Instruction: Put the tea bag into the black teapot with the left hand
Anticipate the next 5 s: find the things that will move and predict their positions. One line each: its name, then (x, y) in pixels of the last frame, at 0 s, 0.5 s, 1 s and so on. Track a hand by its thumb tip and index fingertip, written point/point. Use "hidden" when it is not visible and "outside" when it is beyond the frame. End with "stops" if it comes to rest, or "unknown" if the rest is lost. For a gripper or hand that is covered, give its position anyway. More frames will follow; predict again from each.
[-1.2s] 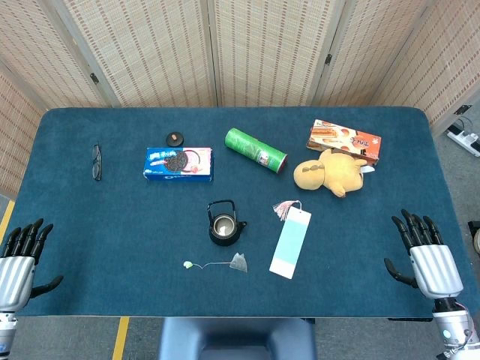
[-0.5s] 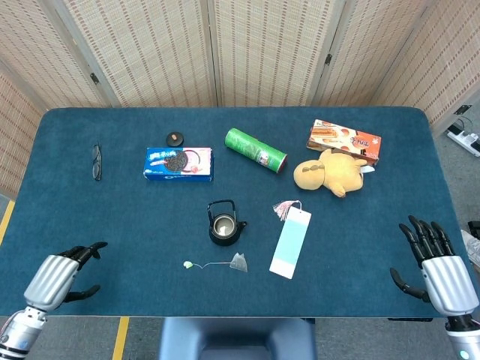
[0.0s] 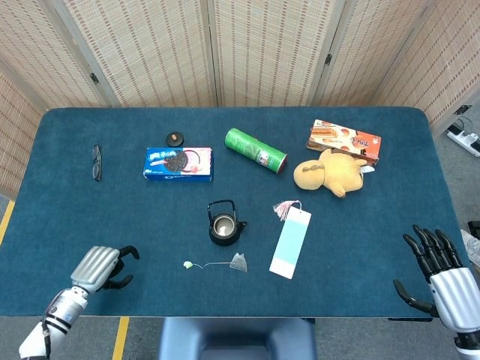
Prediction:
tea bag with string and tag: (235, 263) (235, 263) (235, 263) (235, 263) (235, 263) (235, 263) (233, 262) (217, 242) (220, 227) stops
left robot hand: (133, 276)/(138, 258) (171, 273)/(177, 261) (185, 269)/(190, 260) (187, 271)/(192, 263) (188, 268)/(190, 263) (187, 266)/(189, 261) (191, 256)/(193, 251) (204, 233)/(206, 227) (208, 216)/(212, 209) (207, 217)/(210, 211) (200, 252)/(203, 247)
right robot hand: (395, 281)/(404, 235) (396, 281)/(406, 235) (403, 283)/(415, 236) (406, 283)/(419, 237) (406, 283)/(419, 237) (405, 282)/(419, 237) (408, 282)/(422, 236) (419, 275)/(437, 228) (424, 268)/(444, 221) (425, 263)/(446, 218) (423, 266)/(442, 220)

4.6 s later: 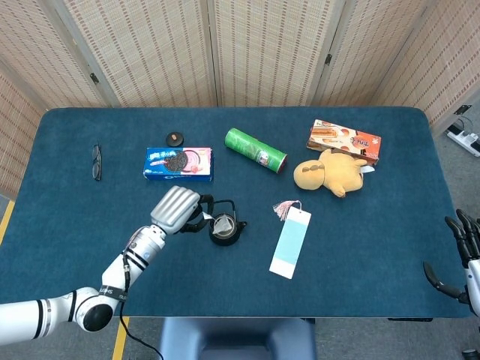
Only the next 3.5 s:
left robot hand: (207, 219)/(209, 214) (198, 260)/(201, 255) (189, 275)/(200, 238) (198, 266)/(210, 235) (204, 257)/(221, 228) (205, 256)/(224, 230) (208, 250)/(230, 220) (149, 228)/(160, 192)
right robot hand: (425, 263)/(446, 218) (422, 266)/(441, 220) (418, 268)/(436, 222) (427, 271)/(449, 224) (434, 278)/(456, 229) (434, 279)/(457, 230) (430, 279)/(451, 231) (410, 277)/(424, 229)

